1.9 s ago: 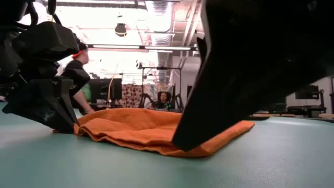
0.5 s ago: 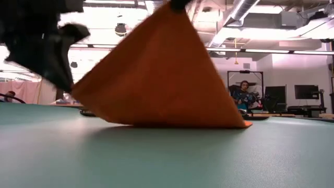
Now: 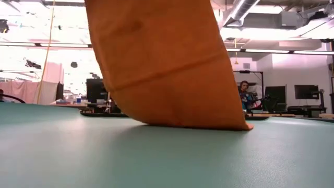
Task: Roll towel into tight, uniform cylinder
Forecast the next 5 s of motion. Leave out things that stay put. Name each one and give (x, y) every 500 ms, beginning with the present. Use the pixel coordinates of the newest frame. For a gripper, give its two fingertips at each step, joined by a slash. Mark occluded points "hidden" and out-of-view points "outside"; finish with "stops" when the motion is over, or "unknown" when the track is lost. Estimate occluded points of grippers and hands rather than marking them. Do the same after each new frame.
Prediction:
orange towel: (166, 60) (176, 56) (169, 66) (161, 68) (158, 68) (146, 73) (128, 80) (132, 99) (140, 115) (144, 121) (148, 127)
left gripper: outside outside (137, 15)/(139, 14) (134, 21)/(136, 20) (126, 28)/(129, 26) (94, 45)/(99, 42) (37, 61)/(43, 55) (49, 87)/(55, 81) (66, 107)/(71, 103) (63, 116)/(69, 111) (59, 125)/(66, 119)
right gripper: outside outside (188, 4)/(185, 3) (184, 16)/(182, 15) (180, 10)/(177, 8) (183, 7)/(178, 5) (203, 21)/(197, 17) (210, 61)/(204, 56) (215, 94)/(211, 90) (225, 110)/(220, 106) (235, 125)/(230, 122)

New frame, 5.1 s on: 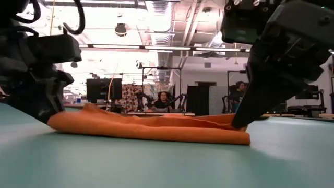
orange towel: (149, 128) (144, 126) (142, 125) (142, 126) (142, 126) (146, 126) (151, 127) (149, 130) (149, 130) (148, 129) (146, 128)
left gripper: (58, 126)/(65, 121) (48, 119)/(57, 114) (47, 113)/(56, 110) (61, 112)/(68, 109) (74, 111)/(80, 108) (87, 118)/(92, 115) (91, 128)/(96, 126) (87, 128)/(92, 126) (87, 128)/(92, 126) (85, 125)/(90, 123) (81, 119)/(86, 116)
right gripper: (237, 128)/(232, 125) (219, 124)/(213, 120) (208, 121)/(202, 118) (208, 121)/(203, 118) (209, 122)/(203, 119) (211, 121)/(206, 118) (221, 123)/(216, 120) (229, 113)/(224, 110) (216, 97)/(212, 92) (203, 113)/(200, 108) (205, 123)/(204, 118)

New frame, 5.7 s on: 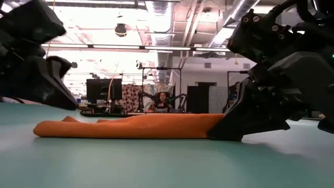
orange towel: (142, 127) (135, 127) (128, 127) (121, 127) (131, 128) (136, 128) (136, 128) (137, 128) (140, 128) (143, 126) (139, 124)
left gripper: (74, 110)/(79, 107) (58, 118)/(63, 114) (42, 127)/(48, 122) (26, 135)/(33, 130) (23, 115)/(30, 110) (15, 108)/(22, 103) (3, 125)/(30, 115) (15, 142)/(63, 122) (47, 142)/(71, 121) (58, 125)/(62, 118) (58, 118)/(64, 111)
right gripper: (208, 137)/(210, 132) (211, 133)/(214, 127) (213, 128)/(217, 123) (216, 123)/(221, 118) (224, 129)/(227, 125) (228, 133)/(231, 129) (227, 134)/(231, 129) (227, 134)/(230, 129) (225, 134)/(229, 130) (223, 134)/(227, 130) (227, 135)/(231, 130)

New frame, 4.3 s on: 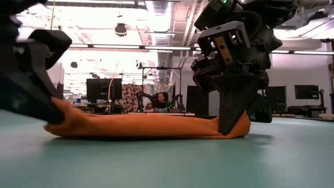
orange towel: (144, 125) (142, 127) (136, 119) (144, 125) (141, 125) (138, 124) (133, 125) (129, 127) (123, 116) (120, 122) (122, 124)
left gripper: (59, 123)/(63, 115) (55, 127)/(61, 120) (65, 102)/(70, 96) (66, 118)/(69, 113) (61, 126)/(64, 122) (57, 128)/(60, 124) (53, 127)/(57, 124) (49, 128)/(53, 124) (56, 88)/(60, 84) (44, 91)/(49, 86) (59, 92)/(64, 87)
right gripper: (223, 134)/(227, 130) (224, 135)/(228, 130) (232, 136)/(236, 131) (232, 135)/(236, 130) (227, 131)/(231, 127) (225, 103)/(225, 99) (219, 93)/(214, 90) (210, 126)/(204, 123) (208, 132)/(202, 130) stops

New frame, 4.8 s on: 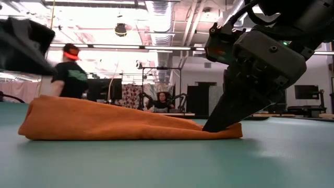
orange towel: (120, 122) (124, 125) (129, 126) (135, 127) (137, 127) (137, 127) (128, 124) (127, 124) (127, 124) (136, 125) (137, 124)
left gripper: (52, 76)/(57, 72) (67, 110)/(72, 104) (70, 115)/(75, 109) (72, 119)/(77, 114) (73, 121)/(78, 117) (73, 121)/(78, 118) (78, 103)/(83, 99) (6, 113)/(17, 107) (0, 123)/(38, 107) (45, 138)/(75, 114) (50, 128)/(70, 111)
right gripper: (208, 132)/(202, 130) (208, 132)/(202, 130) (218, 115)/(212, 110) (228, 98)/(223, 91) (231, 105)/(224, 95) (228, 128)/(219, 116) (225, 135)/(226, 127) (224, 134)/(226, 128) (224, 134)/(226, 128) (224, 134)/(226, 128) (223, 131)/(224, 125)

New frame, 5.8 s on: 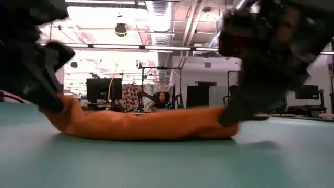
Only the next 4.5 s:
orange towel: (139, 123) (150, 122) (161, 120) (171, 122) (177, 126) (181, 123) (182, 123) (180, 125) (179, 124) (173, 121)
left gripper: (58, 112)/(64, 105) (72, 109)/(77, 103) (85, 106)/(90, 101) (94, 111)/(99, 107) (96, 123)/(100, 120) (92, 123)/(97, 120) (95, 120)/(100, 116) (101, 113)/(106, 109) (98, 109)/(103, 104) (89, 96)/(97, 90)
right gripper: (223, 126)/(220, 120) (233, 126)/(233, 120) (244, 125)/(245, 120) (252, 128)/(257, 124) (258, 129)/(263, 125) (260, 104)/(259, 97) (257, 91)/(252, 83) (243, 107)/(238, 101) (230, 133)/(225, 129) (230, 133)/(225, 129)

